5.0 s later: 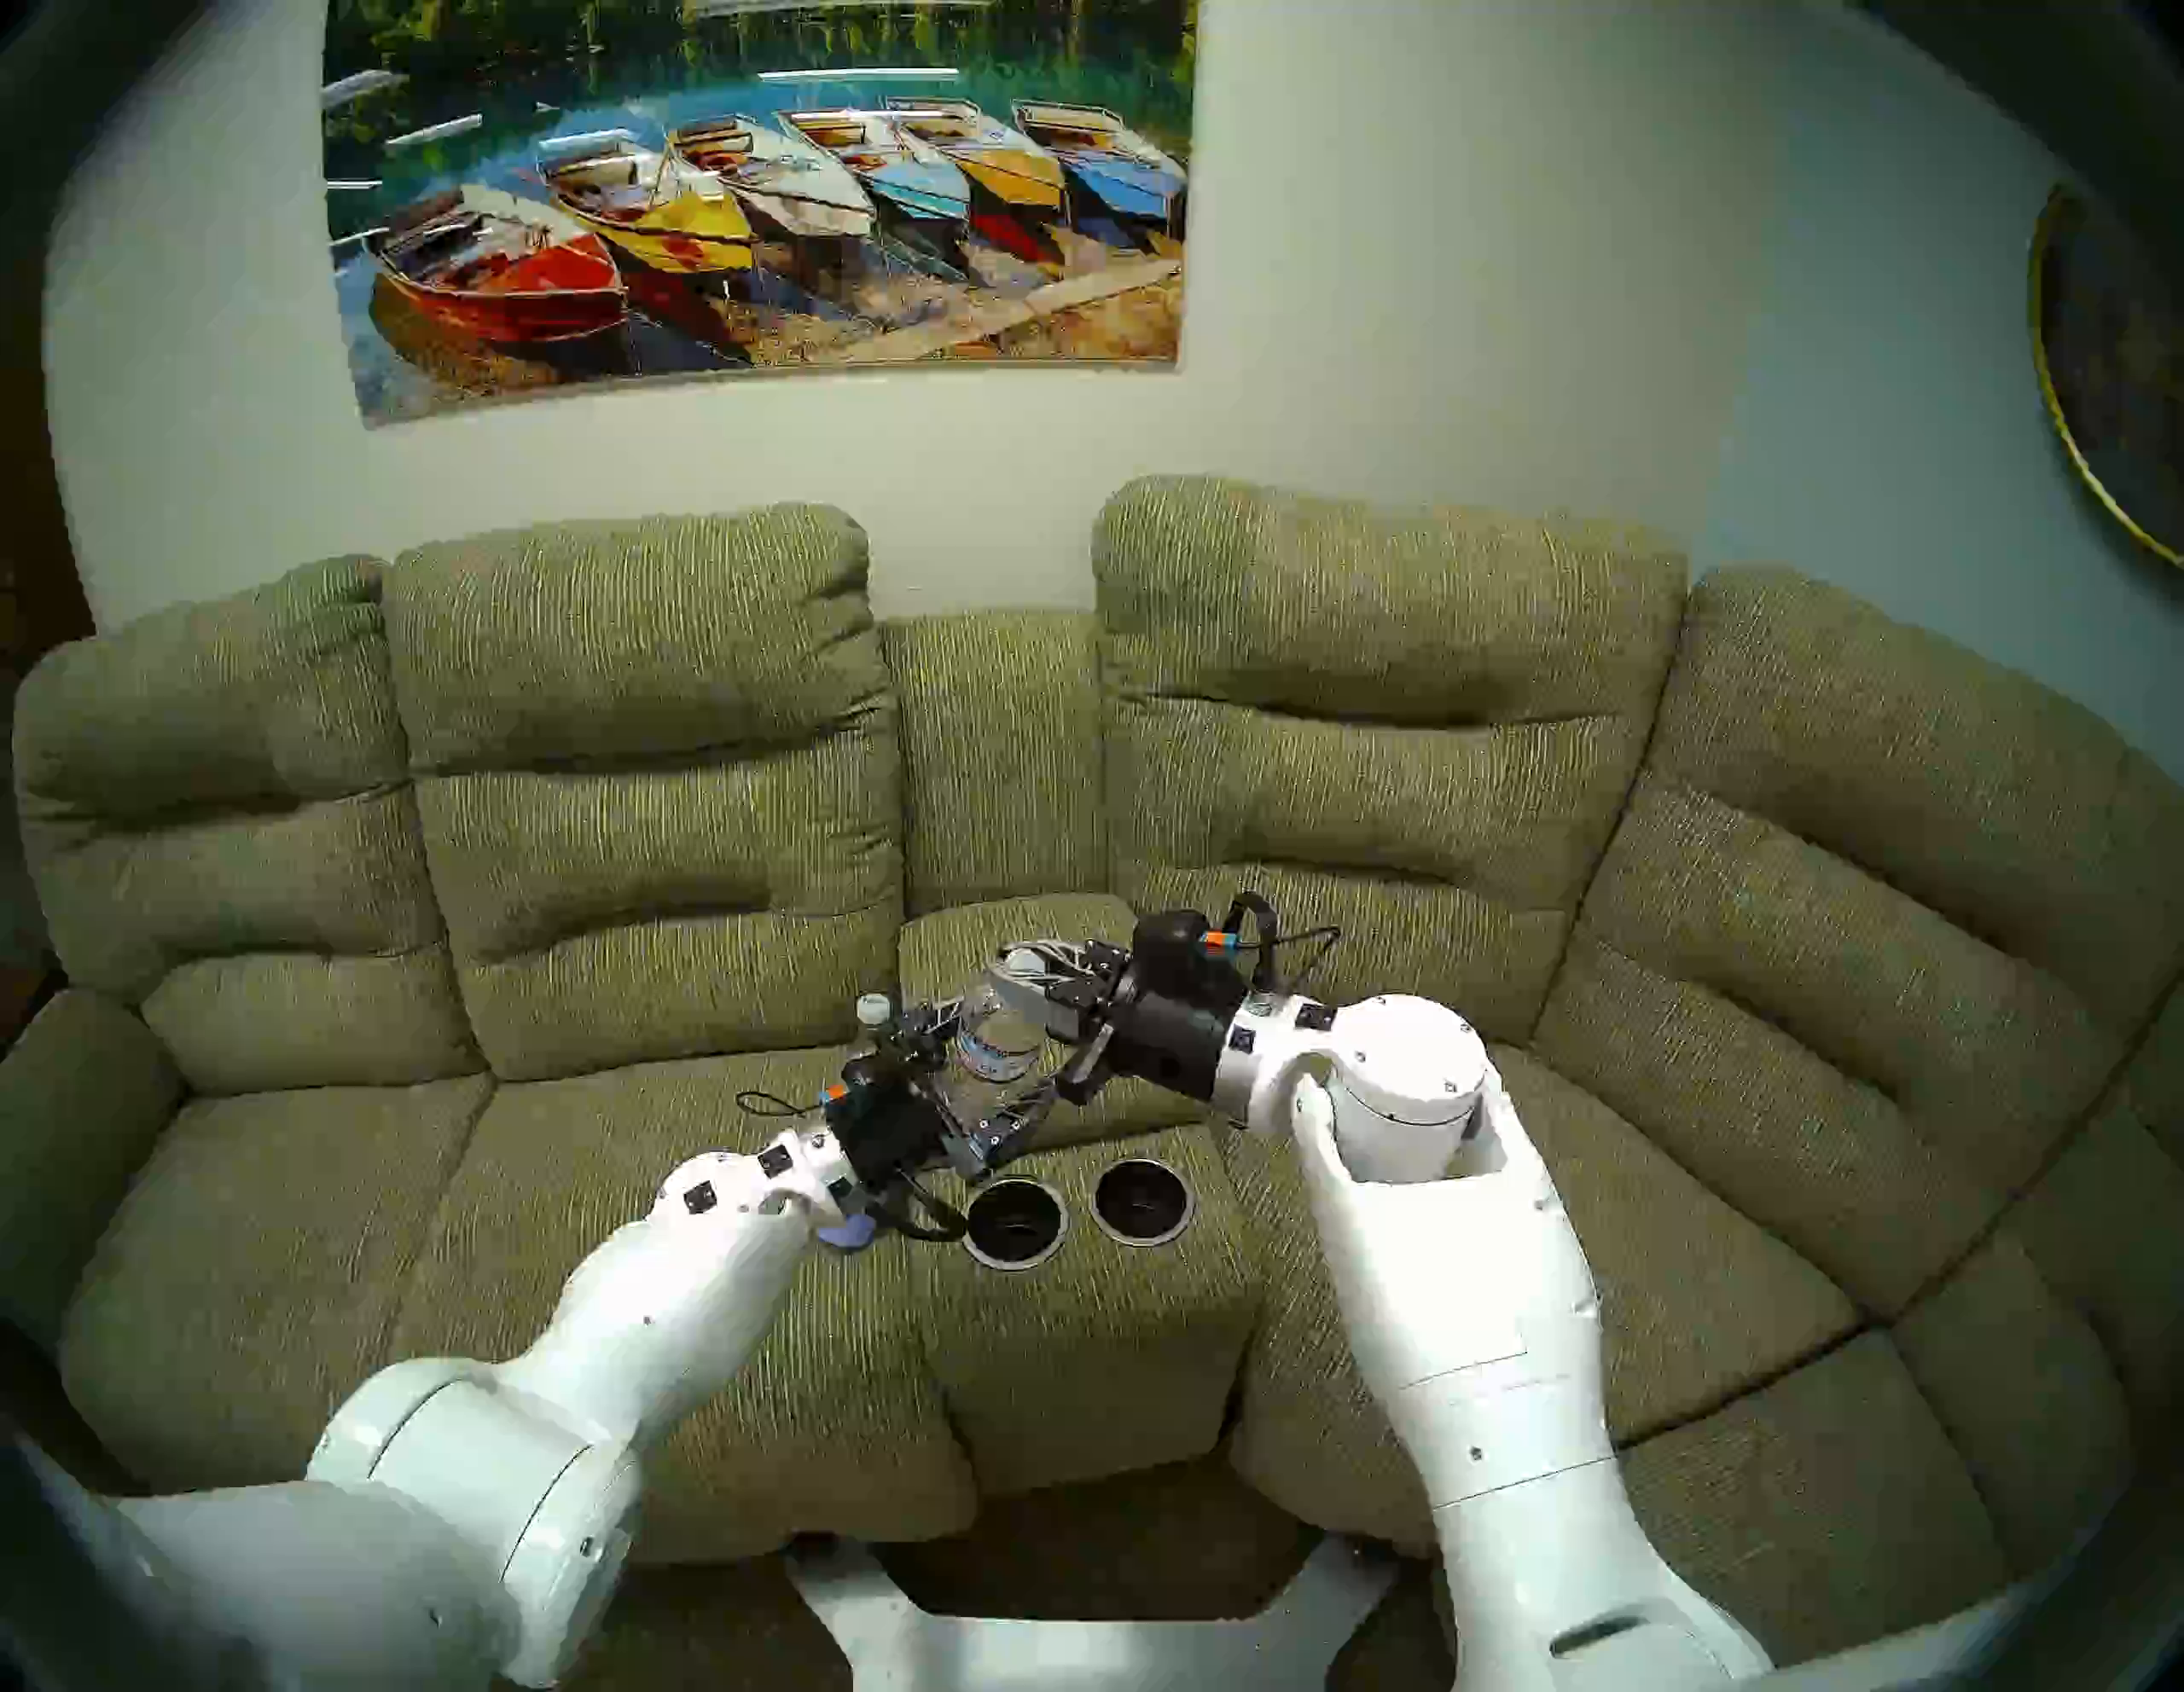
clear plastic water bottle: (993, 1044) (966, 1039) (912, 1047) (839, 1064) (771, 1088) (744, 1109) (781, 1160) (809, 1181) (837, 1202) (854, 1205) (857, 1183)
robot's left gripper: (1010, 1002)/(1065, 1067) (1022, 1007)/(1051, 1041) (947, 998)/(979, 1025) (846, 1033)/(881, 1054) (783, 1070)/(819, 1089) (739, 1106)/(777, 1121) (768, 1160)/(804, 1178) (813, 1209)/(846, 1232) (824, 1217)/(856, 1241) (828, 1213)/(858, 1238) (832, 1178)/(867, 1196)
robot's right gripper: (998, 956)/(987, 967) (992, 955)/(977, 972) (1108, 895)/(1035, 955) (1229, 868)/(1148, 907) (1243, 876)/(1162, 912) (1238, 876)/(1157, 912) (1250, 871)/(1169, 908) (1261, 862)/(1180, 899) (1270, 857)/(1188, 894) stops

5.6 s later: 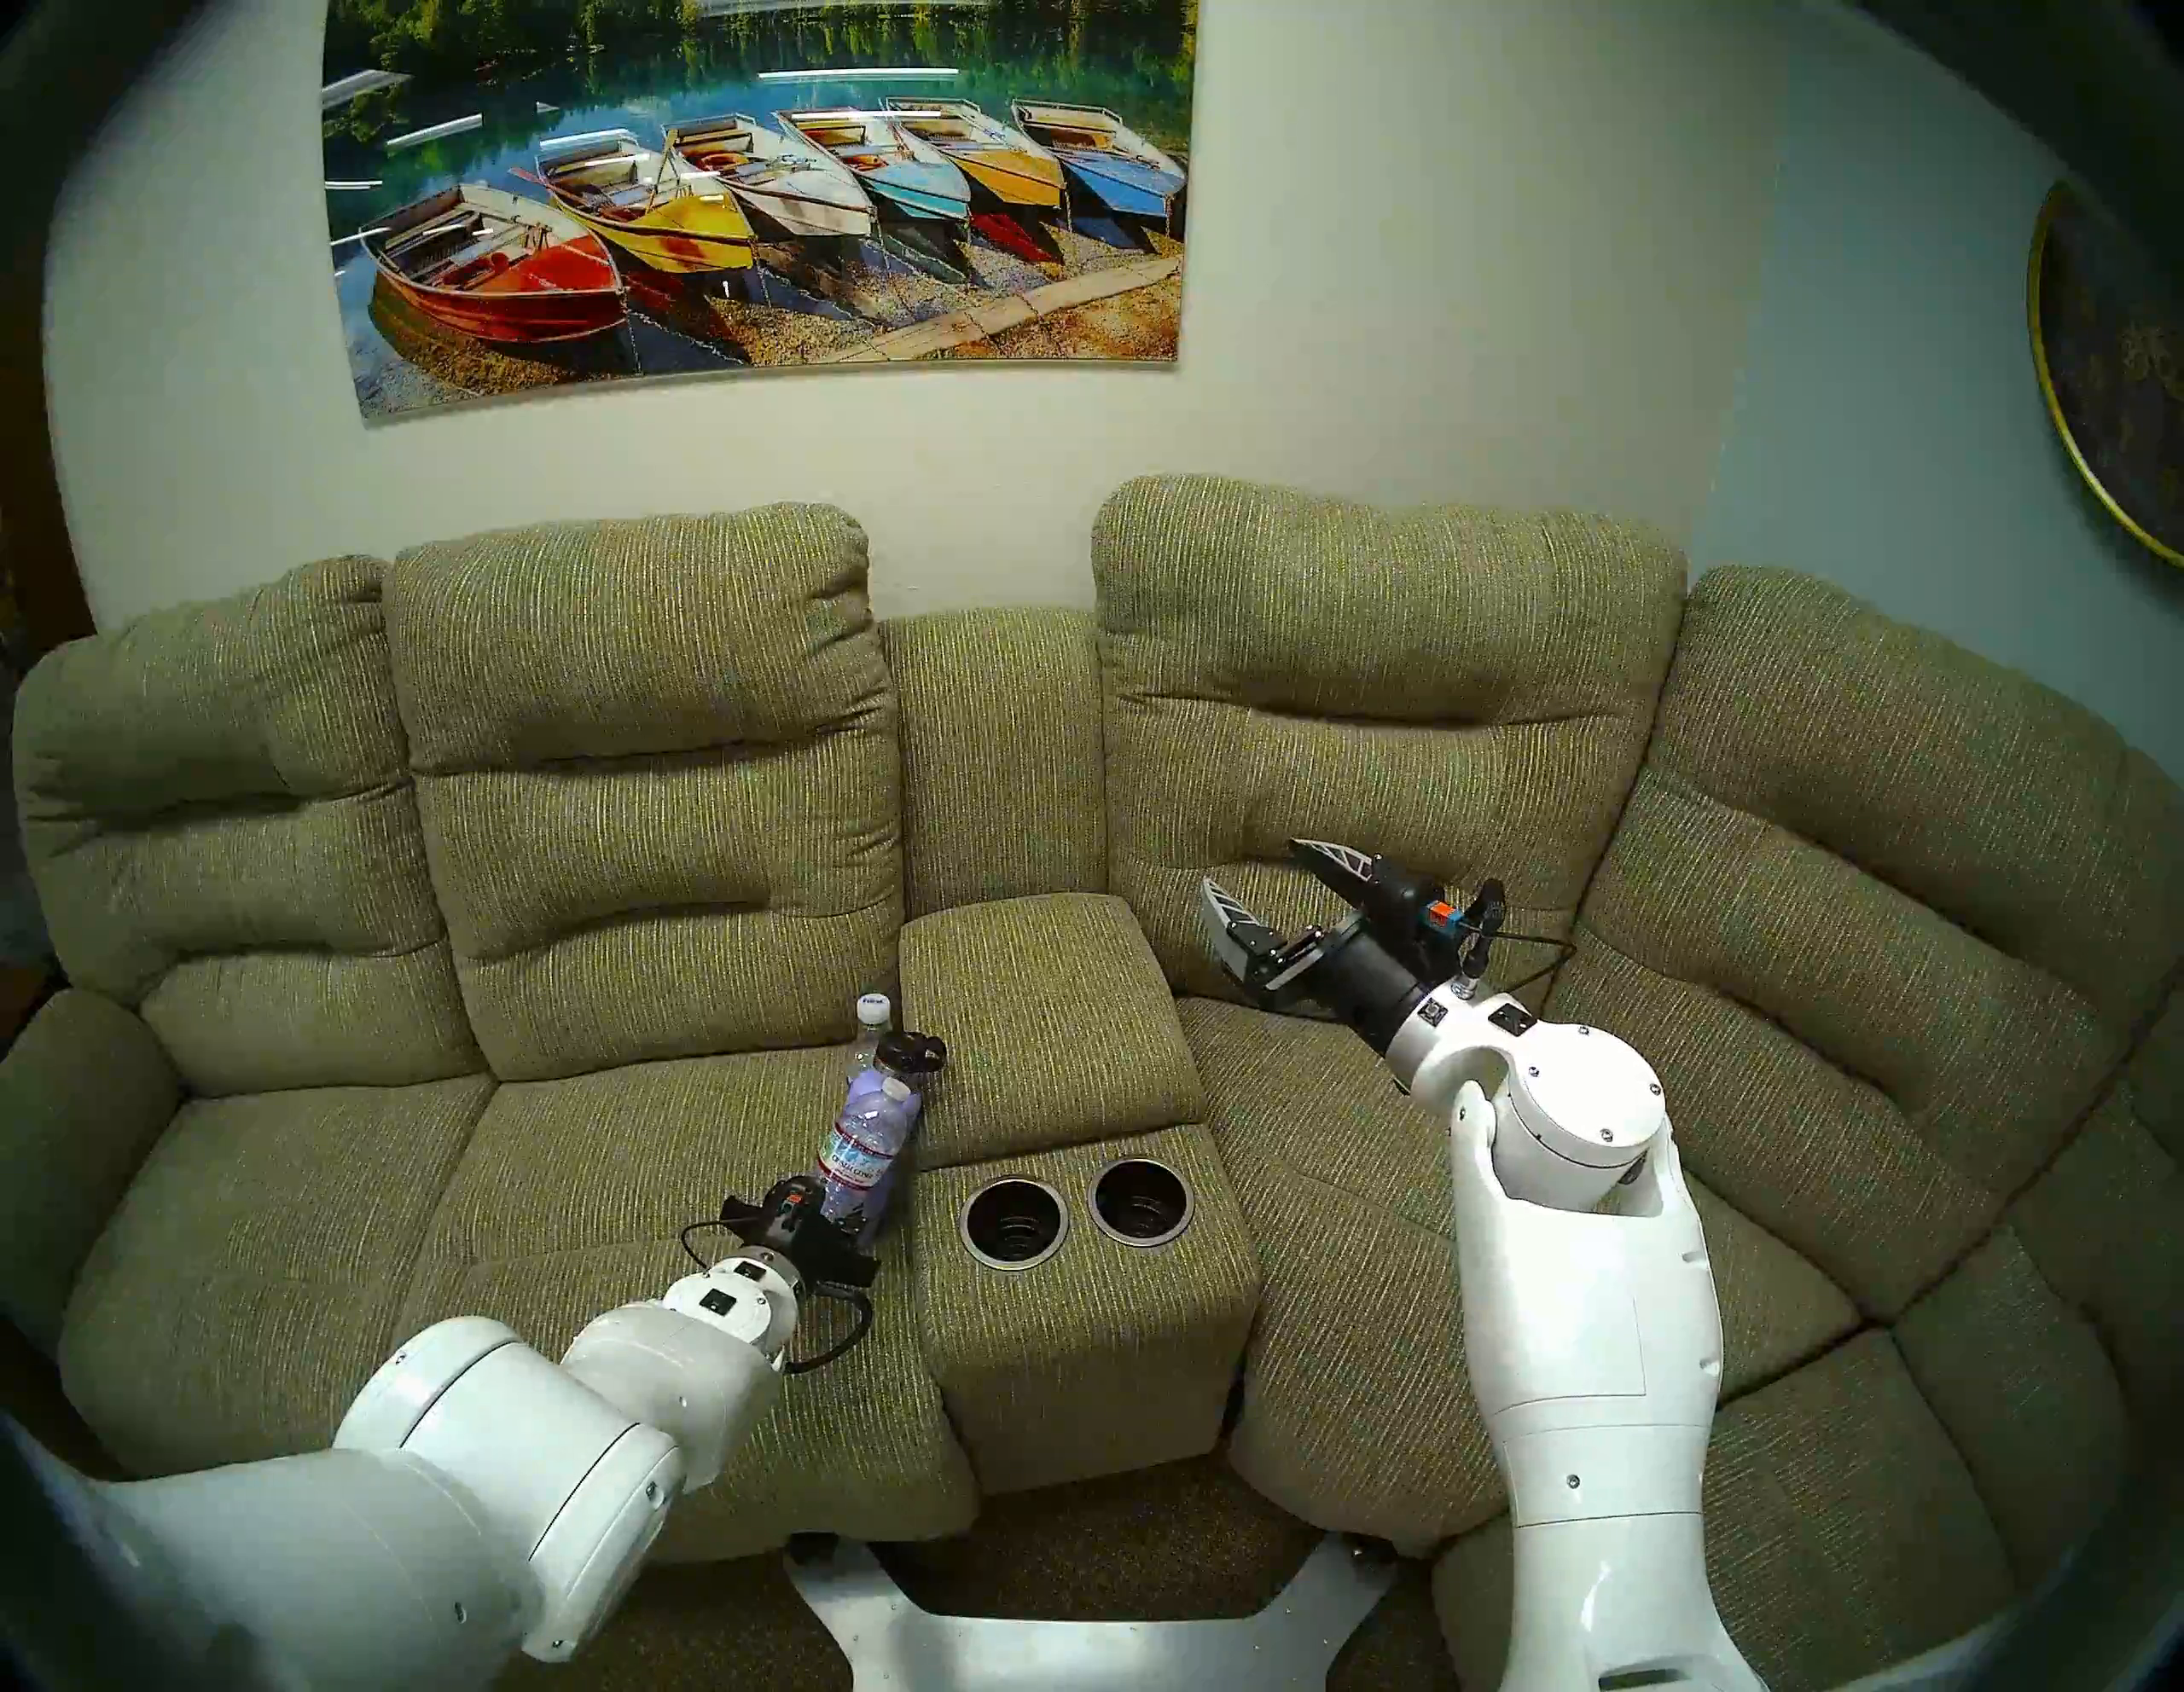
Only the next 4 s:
clear plastic water bottle: (860, 1156) (848, 1177) (836, 1197) (842, 1202) (849, 1207) (880, 1221) stops
robot's left gripper: (825, 1180)/(861, 1195) (821, 1188)/(860, 1204) (817, 1192)/(872, 1218) (824, 1186)/(886, 1223) (843, 1121)/(907, 1161) (895, 962)/(964, 1001) (917, 847)/(992, 894) (879, 849)/(955, 899) (864, 854)/(935, 901)

